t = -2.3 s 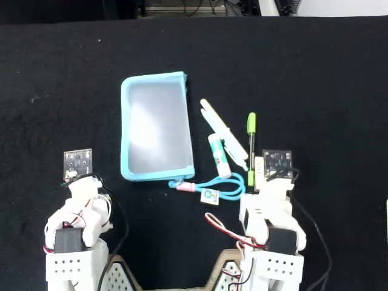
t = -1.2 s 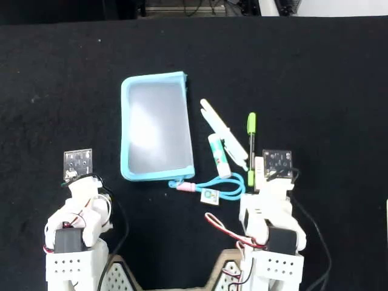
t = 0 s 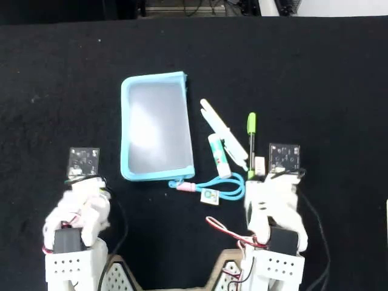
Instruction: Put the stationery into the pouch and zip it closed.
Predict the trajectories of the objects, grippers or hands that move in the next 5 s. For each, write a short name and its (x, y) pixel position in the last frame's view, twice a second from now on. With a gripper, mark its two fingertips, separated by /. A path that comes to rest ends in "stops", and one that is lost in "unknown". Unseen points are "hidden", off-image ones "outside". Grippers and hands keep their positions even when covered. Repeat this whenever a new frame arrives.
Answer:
left gripper: (91, 190)/(96, 190) (15, 125)/(19, 124) (75, 126)/(80, 126) (80, 134)/(93, 132) (85, 142)/(106, 139) stops
right gripper: (271, 185)/(276, 185) (305, 132)/(311, 131) (303, 121)/(312, 121) (243, 152)/(256, 145) (184, 184)/(201, 170) (189, 190)/(206, 176) (194, 193)/(206, 181) (196, 192)/(202, 186) (191, 191)/(199, 183) (186, 189)/(196, 180) (202, 181)/(211, 173)

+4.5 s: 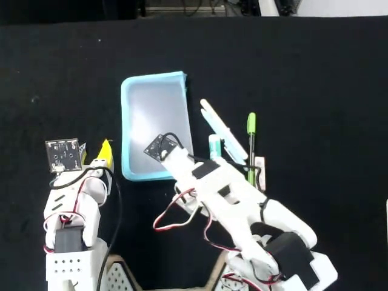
blue mesh zipper pouch: (156, 127) (159, 127) (159, 127) (159, 127) (159, 127) (159, 127) (159, 127) (159, 127) (152, 116) (141, 119) (141, 118)
green and white glue stick: (216, 157) (214, 156) (213, 156) (213, 156) (214, 150) (214, 149) (214, 149) (214, 149) hidden (214, 149) (214, 149)
left gripper: (85, 142)/(106, 139) (85, 142)/(106, 139) (85, 142)/(106, 139) (85, 142)/(106, 139) (85, 142)/(106, 139) (85, 142)/(106, 139) (85, 142)/(106, 139) (85, 142)/(106, 139) (85, 142)/(106, 139) (88, 141)/(109, 139) (86, 126)/(108, 124)
right gripper: (186, 189)/(196, 180) (202, 181)/(211, 173) (201, 182)/(213, 173) (194, 193)/(210, 179) (199, 186)/(215, 172) (195, 187)/(211, 173) (199, 185)/(206, 178) (199, 180)/(203, 176) (188, 155)/(192, 152) (166, 167)/(170, 162) (161, 166)/(166, 162)

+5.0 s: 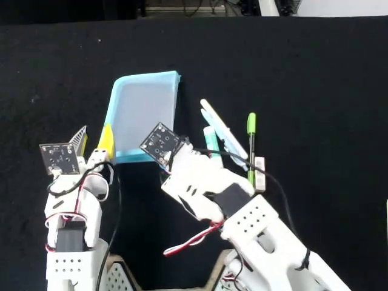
blue mesh zipper pouch: (141, 118) (136, 114) (129, 115) (121, 117) (118, 118) (120, 121) (120, 125) (119, 124) (115, 123) (111, 122) (108, 121)
left gripper: (86, 126)/(108, 124) (113, 136)/(133, 138) (111, 139)/(132, 140) (110, 142)/(131, 143) (104, 143)/(125, 144) (97, 145)/(119, 145) (97, 148)/(118, 149) (97, 146)/(119, 147) (100, 148)/(125, 148) (102, 150)/(131, 150) (103, 152)/(134, 153)
right gripper: (161, 166)/(166, 162) (159, 158)/(164, 154) (156, 160)/(160, 155) (153, 161)/(157, 157) (157, 160)/(161, 155) (166, 158)/(170, 154) (167, 160)/(171, 155) (165, 158)/(170, 154) (156, 155)/(160, 151) (146, 153)/(150, 148) (140, 151)/(144, 147)

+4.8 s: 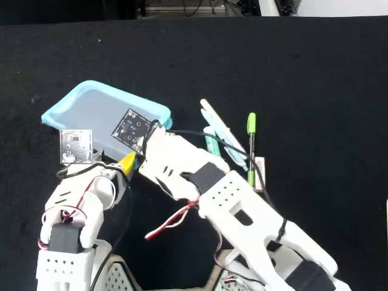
blue mesh zipper pouch: (108, 121) (108, 121) (108, 121) (117, 119) (125, 117) (134, 115) (129, 114) (125, 114) (127, 112) (129, 110) (134, 108)
left gripper: (103, 151)/(134, 152) (103, 152)/(135, 155) (103, 154)/(135, 158) (104, 153)/(127, 156) (105, 153)/(119, 154) (105, 152)/(110, 152) (96, 149)/(101, 149) (86, 146)/(92, 147) (84, 145)/(97, 145) (82, 143)/(101, 142) (86, 142)/(107, 142)
right gripper: (140, 151)/(144, 147) (140, 151)/(144, 147) (140, 152)/(144, 147) (141, 152)/(146, 148) (143, 153)/(147, 149) (144, 153)/(149, 149) (151, 148)/(155, 144) (158, 143)/(162, 139) (159, 142)/(163, 138) stops

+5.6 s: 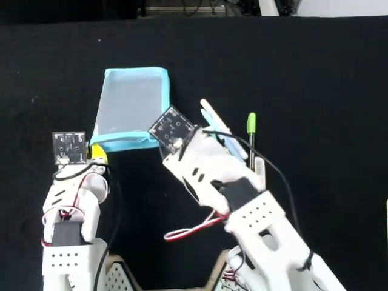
blue mesh zipper pouch: (131, 110) (125, 115) (117, 124) (130, 123) (142, 122) (143, 123) (147, 124) (147, 126) (144, 126) (135, 127) (119, 129)
left gripper: (89, 142)/(95, 144) (78, 141)/(84, 142) (70, 139)/(76, 140) (83, 131)/(89, 132) (96, 122)/(101, 124) (99, 124)/(104, 125) (111, 126)/(116, 128) (116, 131)/(121, 133) (109, 131)/(114, 133) (96, 132)/(101, 133) (76, 131)/(81, 132)
right gripper: (161, 137)/(166, 133) (173, 129)/(179, 124) (176, 132)/(181, 127) (182, 130)/(187, 125) (188, 128)/(194, 122) (188, 128)/(194, 122) (187, 127)/(194, 121) (187, 128)/(194, 120) (185, 131)/(195, 121) (183, 144)/(199, 127) (169, 151)/(185, 133)

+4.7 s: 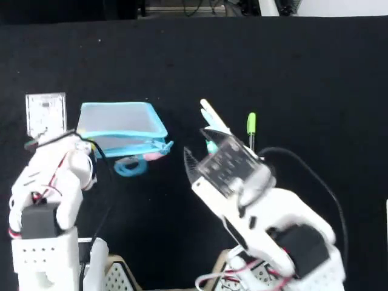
green and white glue stick: (214, 149) (214, 149) (214, 149) hidden hidden hidden (214, 149) (214, 149) (214, 149) (214, 150) (216, 159)
right gripper: (184, 147)/(200, 129) (158, 154)/(175, 135) (151, 153)/(161, 143) (165, 147)/(170, 142) (178, 138)/(183, 134) (184, 134)/(201, 120) (210, 126)/(233, 117) (215, 125)/(236, 118) (214, 125)/(230, 119) (215, 125)/(224, 121) (219, 123)/(226, 120)

